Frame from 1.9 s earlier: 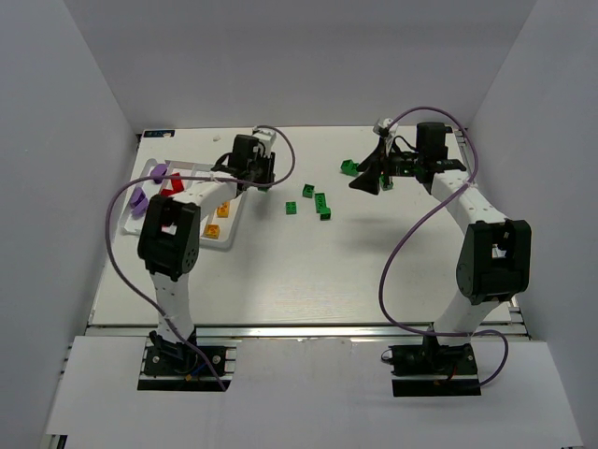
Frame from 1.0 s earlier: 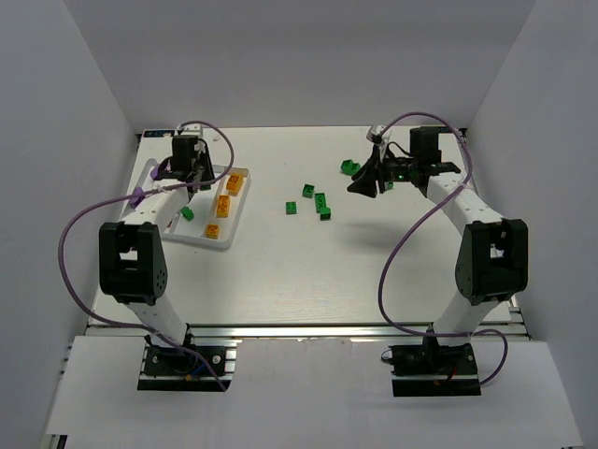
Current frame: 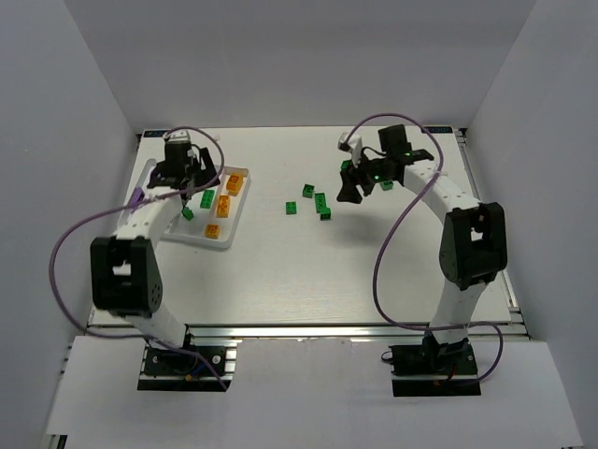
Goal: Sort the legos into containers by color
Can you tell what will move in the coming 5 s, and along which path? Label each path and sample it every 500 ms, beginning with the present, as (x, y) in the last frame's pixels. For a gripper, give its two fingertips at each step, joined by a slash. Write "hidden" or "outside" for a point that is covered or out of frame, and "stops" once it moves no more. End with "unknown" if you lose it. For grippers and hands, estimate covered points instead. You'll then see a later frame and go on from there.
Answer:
small green lego brick: (325, 213) hidden hidden (325, 214) (325, 214) (320, 214) (254, 201) hidden (198, 206) hidden hidden
robot's left gripper: (184, 186)/(212, 178) (179, 201)/(205, 184) (179, 223)/(203, 206) (180, 224)/(204, 206) (181, 224)/(204, 205) (184, 225)/(206, 207) (180, 220)/(202, 202) (176, 225)/(198, 206) (177, 227)/(200, 208) stops
robot's right gripper: (336, 200)/(344, 186) (323, 227)/(326, 204) (329, 224)/(325, 203) (326, 218)/(324, 204) (326, 221)/(324, 209) (322, 218)/(321, 211) (249, 204)/(249, 197) (203, 212)/(204, 207) (195, 210)/(197, 204) (194, 213)/(197, 206) (195, 224)/(204, 201)

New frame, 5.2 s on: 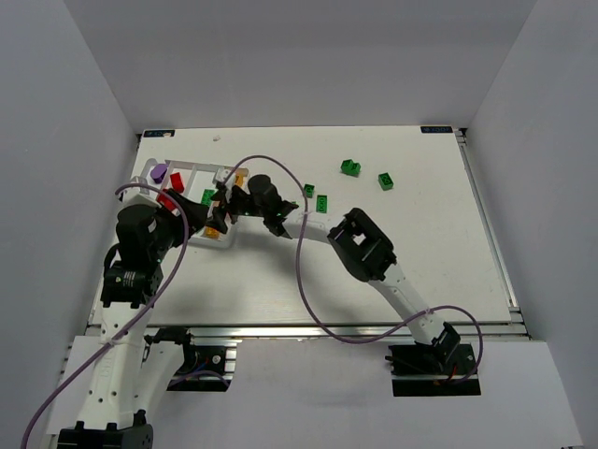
robot's left gripper: (184, 221)/(206, 206) (209, 207)/(226, 196) (270, 210)/(293, 204) (280, 210)/(303, 208) (278, 212)/(299, 211) (279, 209)/(296, 208) (284, 206)/(294, 205) (261, 176)/(272, 174) (205, 186)/(215, 182) (198, 197)/(208, 194) (189, 202)/(211, 195)
robot's right gripper: (202, 221)/(211, 198) (274, 163)/(275, 159) (344, 175)/(353, 165) (360, 194)/(368, 185) (360, 194)/(368, 185) (360, 194)/(368, 185) (360, 194)/(367, 186) (360, 190)/(360, 190) (357, 193)/(357, 193) (357, 190)/(357, 190) (358, 185)/(360, 184)

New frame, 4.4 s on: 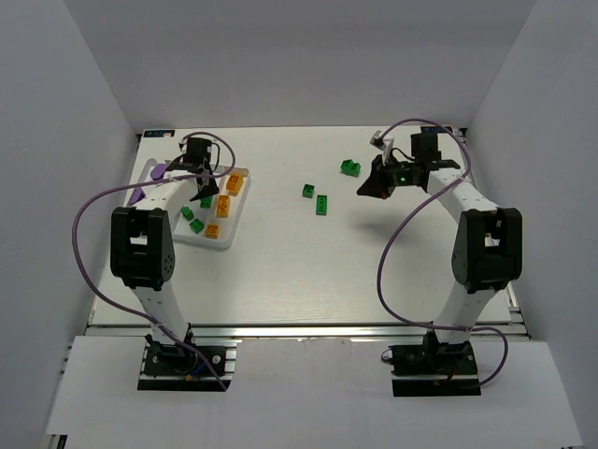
green lego brick: hidden hidden hidden (385, 181) (385, 181) hidden (340, 180) (260, 187) (212, 196) (200, 201) hidden
robot's left gripper: (199, 196)/(209, 193) (189, 201)/(211, 195) (184, 190)/(211, 177) (186, 208)/(212, 192) (183, 217)/(208, 200) (183, 216)/(208, 199) (184, 214)/(209, 196) (176, 209)/(202, 191) (164, 210)/(193, 193) (159, 213)/(191, 198) (163, 210)/(193, 196)
robot's right gripper: (357, 192)/(357, 192) (357, 187)/(358, 187) (367, 180)/(386, 168) (375, 180)/(393, 172) (379, 183)/(395, 177) (381, 186)/(389, 183) (328, 184)/(331, 176) (241, 194)/(241, 184) (196, 208)/(197, 198) (191, 205)/(194, 195) (193, 211)/(201, 185)

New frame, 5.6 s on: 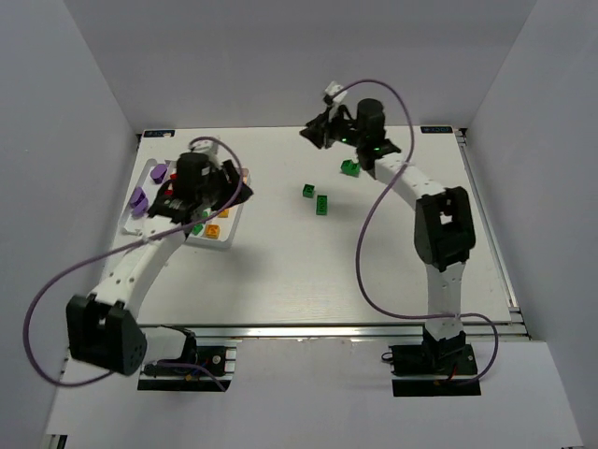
long green lego brick: (321, 205) (321, 205) (321, 205) (321, 205) (321, 205) hidden hidden hidden hidden hidden (197, 197)
robot's left gripper: (235, 196)/(252, 191) (297, 199)/(319, 199) (321, 206)/(343, 207) (315, 206)/(336, 208) (310, 204)/(331, 207) (312, 206)/(328, 208) (314, 207)/(324, 208) (293, 182)/(303, 181) (224, 181)/(234, 177) (197, 185)/(207, 181) (194, 194)/(209, 189)
robot's right gripper: (297, 134)/(303, 127) (351, 157)/(356, 154) (380, 157)/(385, 156) (383, 161)/(388, 160) (382, 163)/(388, 162) (382, 164)/(388, 163) (383, 165)/(388, 164) (380, 171)/(382, 171) (357, 191)/(358, 190) stops

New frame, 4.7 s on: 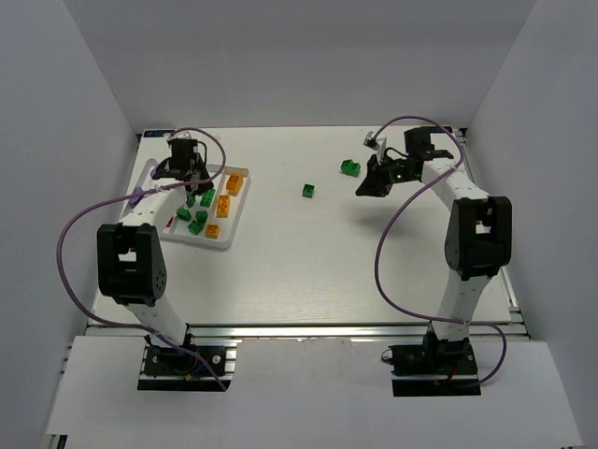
rounded green lego piece: (350, 168) (350, 168) (350, 168) (350, 168) (350, 168) (350, 168) (348, 176) (342, 177) (323, 191) (315, 195) (310, 197)
robot's left gripper: (197, 189)/(207, 185) (189, 190)/(210, 182) (183, 191)/(208, 176) (187, 205)/(210, 187) (190, 214)/(213, 195) (198, 210)/(219, 191) (249, 205)/(270, 191) (276, 188)/(297, 181) (290, 177)/(307, 176) (300, 181)/(312, 182) (303, 182)/(313, 183)
robot's right gripper: (356, 193)/(356, 193) (357, 194)/(358, 192) (352, 164)/(370, 150) (348, 178)/(358, 158) (352, 182)/(360, 164) (349, 181)/(356, 166) (351, 185)/(354, 177) (343, 187)/(343, 180) (324, 204)/(321, 199) (318, 203)/(315, 198) (312, 207)/(308, 201)

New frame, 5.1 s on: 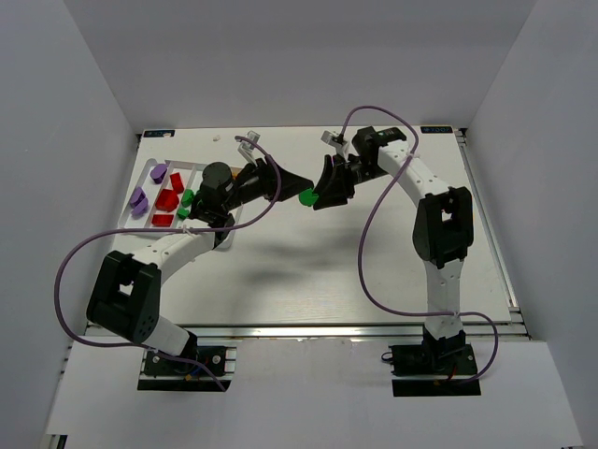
rounded green lego piece: (308, 197) (311, 196) (311, 195) (310, 196) (306, 199) (304, 202) (304, 201) (298, 204) (266, 205) (221, 202) (193, 197)
robot's left gripper: (303, 182)/(313, 183) (302, 185)/(313, 186) (304, 187)/(312, 188) (306, 187)/(310, 187) (264, 164)/(268, 163) (205, 189)/(214, 183) (194, 192)/(203, 186) (184, 191)/(206, 179) (160, 180)/(189, 166) (145, 190)/(174, 171) (143, 204)/(172, 184)
robot's right gripper: (312, 207)/(308, 201) (313, 205)/(309, 199) (313, 204)/(309, 198) (313, 205)/(309, 199) (309, 207)/(304, 201) (307, 210)/(304, 204) (308, 209)/(307, 202) (303, 212)/(302, 204) (269, 210)/(269, 201) (214, 213)/(217, 202) (189, 216)/(194, 206)

